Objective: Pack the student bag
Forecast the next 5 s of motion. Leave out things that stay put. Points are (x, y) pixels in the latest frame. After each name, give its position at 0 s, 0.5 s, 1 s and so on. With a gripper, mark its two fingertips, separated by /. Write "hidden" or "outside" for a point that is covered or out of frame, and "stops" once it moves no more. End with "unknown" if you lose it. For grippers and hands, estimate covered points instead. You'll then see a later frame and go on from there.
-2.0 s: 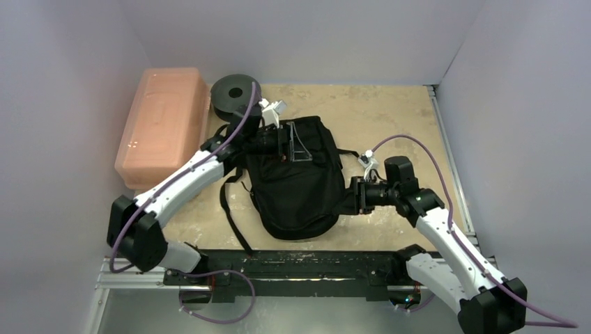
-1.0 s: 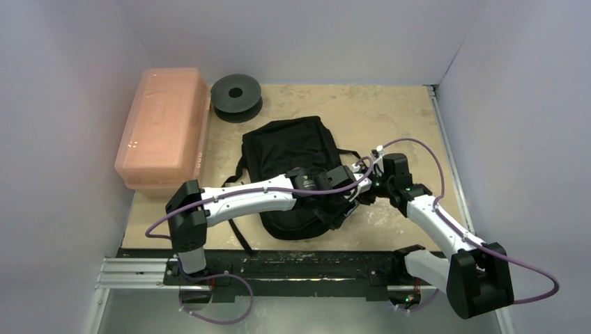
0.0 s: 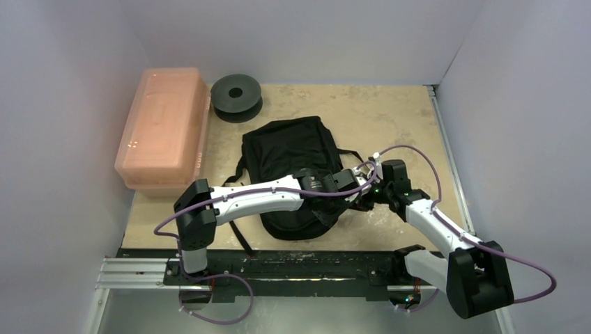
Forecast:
black backpack: (292, 176) (292, 174) (298, 172) (298, 172) (298, 172) (298, 172) (298, 172) (298, 172) (298, 172) (299, 171) (304, 169)
robot's left gripper: (331, 222)/(331, 222) (314, 224)/(314, 224) (308, 226)/(308, 226) (336, 222)/(343, 231) (336, 213)/(347, 222) (338, 204)/(348, 210) (341, 195)/(351, 202) (341, 200)/(347, 205) (341, 203)/(343, 204) (336, 205)/(336, 205) (308, 219)/(311, 221)
robot's right gripper: (336, 202)/(340, 205) (343, 195)/(343, 195) (347, 178)/(355, 183) (349, 198)/(354, 201) (349, 198)/(349, 198) (347, 199)/(347, 199) (348, 199)/(348, 199) (347, 199)/(347, 199) (347, 200)/(347, 200) (350, 195)/(350, 195) (362, 186)/(362, 186)

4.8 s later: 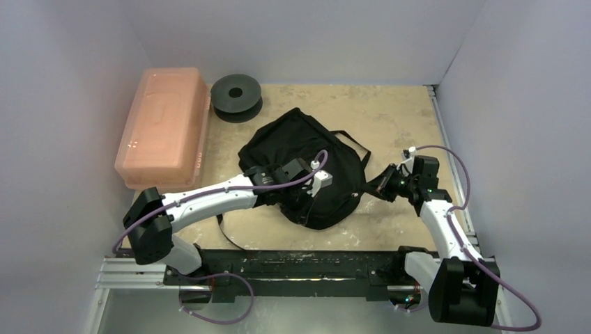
robot's left gripper: (306, 223)/(306, 223) (329, 194)/(345, 208) (332, 200)/(341, 211) (336, 202)/(336, 202) (340, 186)/(340, 186) (325, 203)/(334, 213) (331, 206)/(334, 210) (331, 200)/(331, 200) (337, 199)/(337, 199) (336, 194)/(336, 194) (334, 192)/(334, 192)
robot's right gripper: (361, 188)/(361, 188) (362, 188)/(364, 190) (368, 186)/(377, 191) (348, 201)/(358, 207) (340, 202)/(349, 210) (345, 193)/(356, 204) (348, 203)/(360, 213) (342, 206)/(354, 216) (343, 195)/(355, 208) (340, 193)/(355, 207) (343, 200)/(351, 205)

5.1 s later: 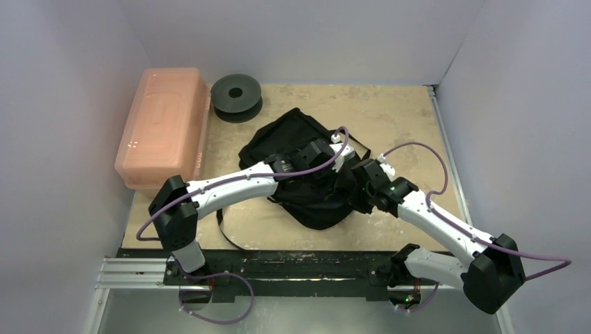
robot's left gripper: (334, 191)/(334, 191) (336, 204)/(336, 204) (334, 220)/(334, 220) (333, 207)/(340, 213) (352, 201)/(356, 204) (350, 207)/(351, 207) (349, 208)/(349, 208) (345, 206)/(345, 206) (314, 221)/(314, 221) (333, 203)/(343, 213) (332, 208)/(335, 211)
robot's right gripper: (346, 202)/(350, 205) (346, 204)/(348, 205) (351, 186)/(363, 195) (360, 189)/(368, 196) (360, 194)/(360, 195) (358, 194)/(361, 196) (354, 197)/(358, 201) (354, 199)/(354, 199) (365, 185)/(365, 185) (365, 186)/(377, 191) (356, 195)/(370, 201)

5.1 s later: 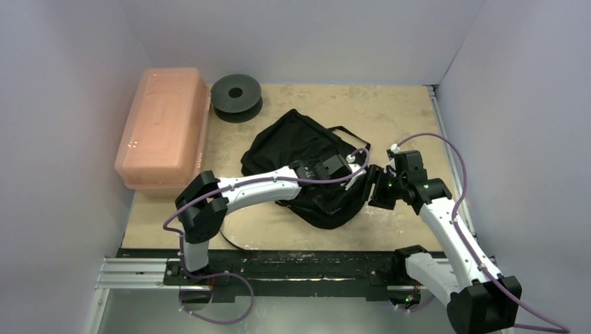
robot's left gripper: (332, 208)/(333, 209) (330, 188)/(330, 188) (338, 186)/(338, 186) (340, 188)/(340, 188) (339, 188)/(339, 188) (338, 194)/(338, 194) (338, 213)/(338, 213) (331, 217)/(336, 220) (338, 192)/(346, 197) (344, 188)/(352, 194) (350, 190)/(355, 196)
robot's right gripper: (354, 196)/(369, 202) (349, 202)/(363, 210) (340, 195)/(358, 205) (345, 195)/(364, 208) (348, 200)/(366, 212) (354, 209)/(359, 212) (350, 203)/(364, 211) (360, 183)/(373, 194) (361, 191)/(361, 191) (359, 185)/(359, 185) (357, 185)/(357, 185)

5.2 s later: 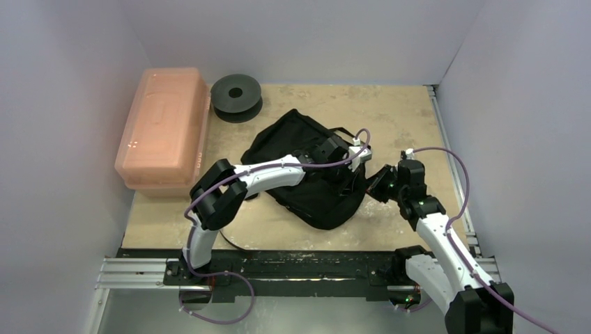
black backpack: (307, 169) (307, 169) (307, 169) (309, 168) (311, 168) (312, 168) (314, 169) (314, 168) (317, 156) (368, 146) (421, 139)
robot's left gripper: (353, 194)/(353, 194) (344, 189)/(344, 189) (324, 206)/(324, 206) (283, 199)/(283, 199) (282, 202)/(282, 202) (283, 211)/(283, 211) (264, 199)/(282, 205) (268, 189)/(287, 197) (270, 181)/(289, 189) (276, 173)/(292, 184) (278, 177)/(294, 189)
robot's right gripper: (358, 184)/(358, 184) (358, 182)/(358, 182) (360, 185)/(360, 185) (369, 182)/(369, 182) (373, 184)/(373, 184) (374, 181)/(374, 181) (371, 171)/(387, 181) (348, 193)/(362, 209) (357, 170)/(357, 171) (416, 110)/(416, 110) (454, 110)/(455, 110)

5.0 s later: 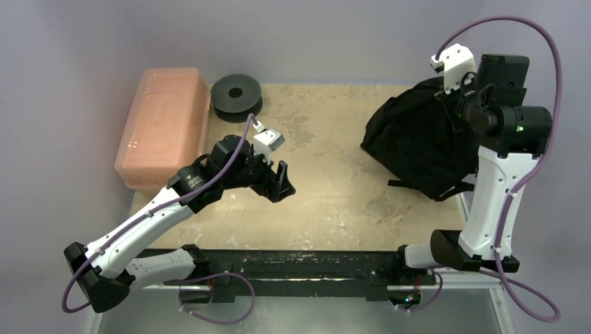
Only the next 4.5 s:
black backpack: (425, 138) (410, 134) (420, 133) (441, 135) (440, 135) (439, 135) (425, 148) (393, 177) (378, 193) (380, 193)
robot's left gripper: (278, 178)/(294, 189) (279, 178)/(295, 189) (284, 182)/(299, 192) (284, 182)/(299, 192) (285, 183)/(300, 193) (286, 184)/(300, 194) (288, 184)/(302, 194) (318, 176)/(331, 177) (261, 148)/(278, 149) (198, 159)/(219, 154)
robot's right gripper: (455, 109)/(455, 109) (422, 99)/(423, 99) (467, 90)/(467, 90) (451, 100)/(457, 97) (454, 99)/(479, 90) (449, 96)/(486, 84) (448, 80)/(492, 71) (411, 84)/(445, 82) (325, 175)/(349, 169) (313, 233)/(335, 217)

